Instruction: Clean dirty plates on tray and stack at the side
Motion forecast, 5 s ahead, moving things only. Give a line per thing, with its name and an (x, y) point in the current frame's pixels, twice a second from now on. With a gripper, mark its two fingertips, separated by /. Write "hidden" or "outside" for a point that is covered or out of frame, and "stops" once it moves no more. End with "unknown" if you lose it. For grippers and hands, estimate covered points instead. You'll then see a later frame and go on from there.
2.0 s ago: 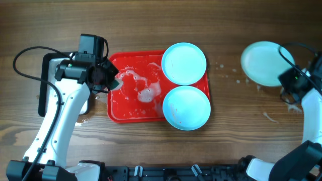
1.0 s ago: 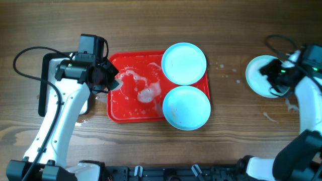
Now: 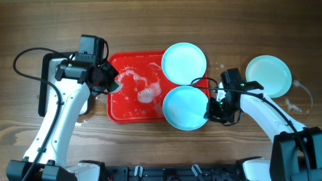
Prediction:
light blue plate: (187, 108) (172, 98) (158, 90) (148, 91) (145, 95) (145, 95) (144, 92) (141, 87) (139, 86) (138, 86) (136, 84)
green and pink sponge: (115, 86) (115, 86) (115, 87) (115, 87) (115, 87) (115, 87) (119, 91) (128, 91) (132, 79) (146, 87) (131, 76)
robot's left gripper: (109, 78)/(110, 78) (109, 78)/(110, 78) (109, 79)/(109, 79) (109, 80)/(109, 79) (110, 79)/(110, 79) (110, 79)/(110, 79) (110, 80)/(110, 80) (130, 87)/(130, 87) (129, 72)/(129, 72) (148, 81)/(148, 81) (125, 71)/(125, 71)
robot's right gripper: (205, 117)/(209, 119) (198, 120)/(198, 120) (179, 88)/(179, 88) (168, 95)/(171, 96) (155, 89)/(168, 89) (162, 86)/(170, 84) (163, 87)/(163, 87) (161, 88)/(161, 88) (160, 87)/(160, 87) (160, 87)/(160, 87) (158, 86)/(158, 86)

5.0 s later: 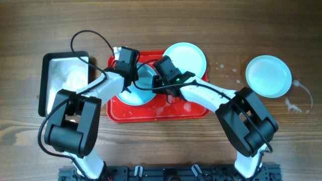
light blue plate: (136, 84) (135, 87) (136, 87) (136, 87) (136, 86) (136, 86) (135, 86) (135, 86) (135, 90) (145, 77) (153, 63)
green and pink sponge: (131, 76) (137, 97) (132, 98) (128, 100) (138, 79) (129, 95) (137, 84) (134, 94) (127, 97) (110, 93) (102, 91)
robot's left gripper: (125, 71)/(125, 71) (142, 91)/(142, 91) (125, 74)/(125, 74) (127, 94)/(127, 94) (133, 72)/(133, 72) (122, 90)/(122, 90) (143, 78)/(143, 78) (122, 83)/(123, 83) (139, 104)/(139, 104) (95, 79)/(95, 79) (98, 82)/(98, 82)
robot's right gripper: (158, 86)/(158, 86) (158, 87)/(158, 87) (157, 87)/(158, 87) (156, 88)/(156, 88) (157, 87)/(157, 87) (157, 87)/(157, 87) (157, 87)/(157, 87) (157, 87)/(157, 87) (156, 88)/(156, 88) (166, 76)/(166, 76) (167, 62)/(167, 62)

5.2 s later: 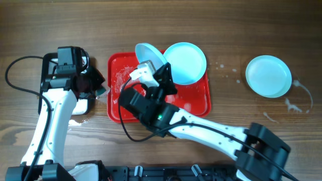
light blue plate: (153, 61) (155, 67) (157, 72) (159, 74) (153, 66) (148, 68) (142, 81) (145, 88) (188, 81) (251, 67) (268, 67)
robot's right gripper: (168, 64)/(168, 64) (167, 68)/(167, 68) (166, 70)/(166, 70) (168, 66)/(168, 66) (165, 65)/(165, 65) (161, 69)/(161, 69) (158, 79)/(159, 79) (169, 80)/(169, 80) (204, 75)/(204, 75) (281, 77)/(281, 77) (280, 83)/(280, 83)

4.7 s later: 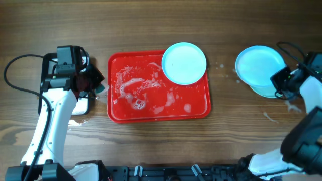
light blue plate: (261, 66) (270, 69) (267, 78) stops
light blue plate: (184, 63) (184, 63) (184, 63) (184, 63) (184, 63) (184, 64) (167, 80) (161, 82) (156, 76) (152, 78) (149, 80)
green and pink sponge: (102, 89) (102, 89) (102, 88) (102, 88) (102, 89) (102, 89) (102, 89) (109, 91) (129, 91) (135, 90) (141, 82)
robot's left gripper: (97, 78)/(97, 78) (97, 78)/(97, 78) (97, 77)/(97, 77) (97, 77)/(97, 77) (97, 78)/(97, 78) (97, 78)/(97, 78) (97, 78)/(97, 78) (103, 83)/(103, 83) (125, 82)/(125, 82) (138, 76)/(138, 76) (139, 70)/(139, 70)
robot's right gripper: (275, 83)/(276, 83) (286, 88)/(286, 88) (276, 95)/(279, 100) (228, 50)/(239, 54) (196, 74)/(203, 76) (200, 76)/(204, 77) (184, 88)/(188, 88) (174, 70)/(184, 71) (177, 79)/(178, 79) (169, 83)/(169, 83) (168, 82)/(168, 83)

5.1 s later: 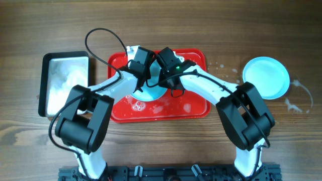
light blue plate: (148, 80) (145, 77) (143, 78) (143, 77) (141, 78) (142, 78) (142, 78) (142, 78) (142, 78) (148, 77) (186, 64)
green and pink sponge: (142, 79) (142, 80) (146, 82) (142, 72) (134, 84) (145, 72) (141, 85) (141, 79) (137, 85) (132, 80) (120, 67)
robot's left gripper: (138, 68)/(138, 68) (131, 66)/(131, 66) (151, 75)/(151, 75) (132, 64)/(132, 64) (140, 84)/(141, 84) (145, 61)/(145, 61) (132, 84)/(132, 84) (149, 65)/(149, 65) (127, 79)/(127, 79) (148, 93)/(148, 93) (121, 61)/(121, 61)
robot's right gripper: (168, 82)/(168, 83) (165, 82)/(165, 82) (165, 82)/(165, 82) (164, 81)/(164, 81) (163, 82)/(163, 82) (163, 82)/(164, 82) (163, 82)/(163, 82) (163, 82)/(164, 82) (163, 81)/(163, 81) (163, 82)/(163, 82) (204, 65)/(204, 65)

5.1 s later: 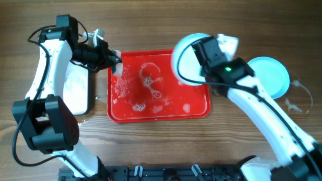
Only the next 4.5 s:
light blue plate: (198, 59) (292, 40) (262, 74) (262, 73) (258, 74) stops
green and pink sponge: (116, 66) (129, 69) (127, 68) (121, 70) (97, 77) (83, 90) stops
robot's left gripper: (121, 62)/(121, 61) (133, 63)/(133, 63) (131, 62)/(131, 62) (129, 62)/(129, 62) (91, 70)/(91, 70) (69, 92)/(88, 77) (67, 78)/(85, 59) (74, 76)/(92, 58) stops
robot's right gripper: (224, 64)/(224, 64) (304, 60)/(305, 60) (282, 75)/(282, 75) (278, 86)/(280, 87) (248, 57)/(265, 67) (211, 60)/(230, 63) (208, 62)/(223, 65) (221, 68)/(249, 68) (242, 63)/(274, 67) (227, 90)/(253, 89)

